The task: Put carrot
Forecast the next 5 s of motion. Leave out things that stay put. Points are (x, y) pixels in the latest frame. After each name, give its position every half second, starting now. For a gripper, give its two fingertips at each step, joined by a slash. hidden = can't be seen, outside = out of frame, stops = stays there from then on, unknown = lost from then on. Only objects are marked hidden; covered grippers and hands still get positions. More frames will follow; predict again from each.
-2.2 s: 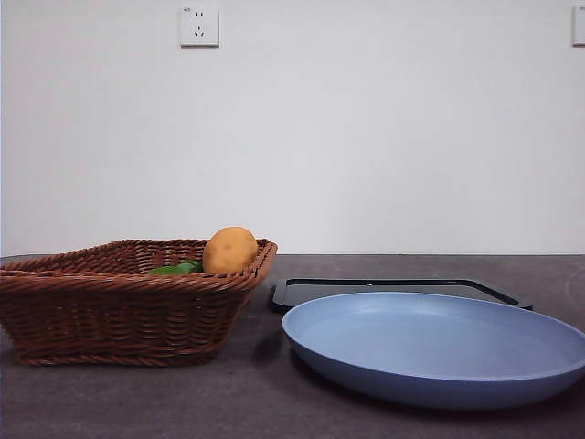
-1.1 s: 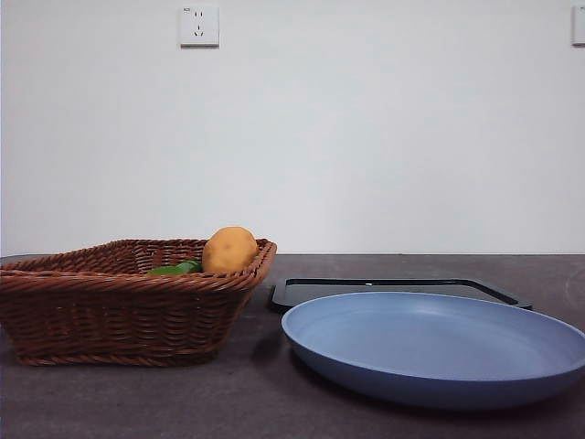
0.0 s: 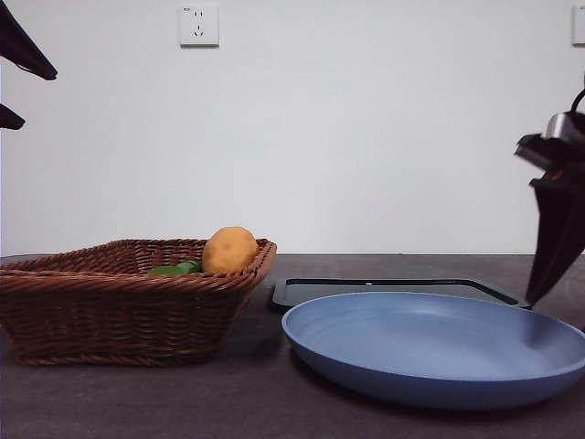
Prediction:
blue plate: (437, 347) (432, 343) (442, 252) (444, 216) (442, 219) (439, 226) (441, 235) (428, 242) (397, 257) (395, 284) (395, 284)
carrot with green leaves: (161, 291) (161, 291) (161, 291) (151, 291) (182, 198) (314, 107) (425, 219) (409, 229) (374, 247) (377, 272) (377, 272)
left gripper: (23, 123)/(56, 75) (21, 128)/(59, 72) (51, 198)/(112, 153) (99, 274)/(160, 260) (158, 204)/(200, 192) (279, 115)/(326, 94) (376, 212)/(435, 191) (369, 205)/(438, 184) outside outside outside
right gripper: (529, 305)/(583, 331) (541, 344)/(554, 360) (558, 249)/(570, 267) (559, 213)/(571, 233) (556, 217)/(569, 236) (552, 224)/(565, 242) (557, 231)/(570, 249) (531, 237)/(541, 252) (472, 251)/(483, 262) (474, 253)/(496, 266) (507, 186)/(522, 193)

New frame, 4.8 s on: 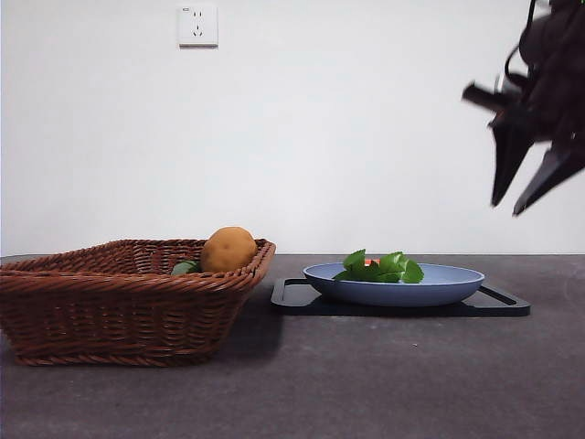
right gripper: (495, 205)/(515, 215) (528, 154)/(534, 154) (550, 78)/(553, 83) (550, 79)/(553, 85) (550, 79)/(553, 85) (550, 79)/(553, 85) (550, 79)/(553, 85) (550, 79)/(553, 85) (575, 59)/(578, 65) outside outside

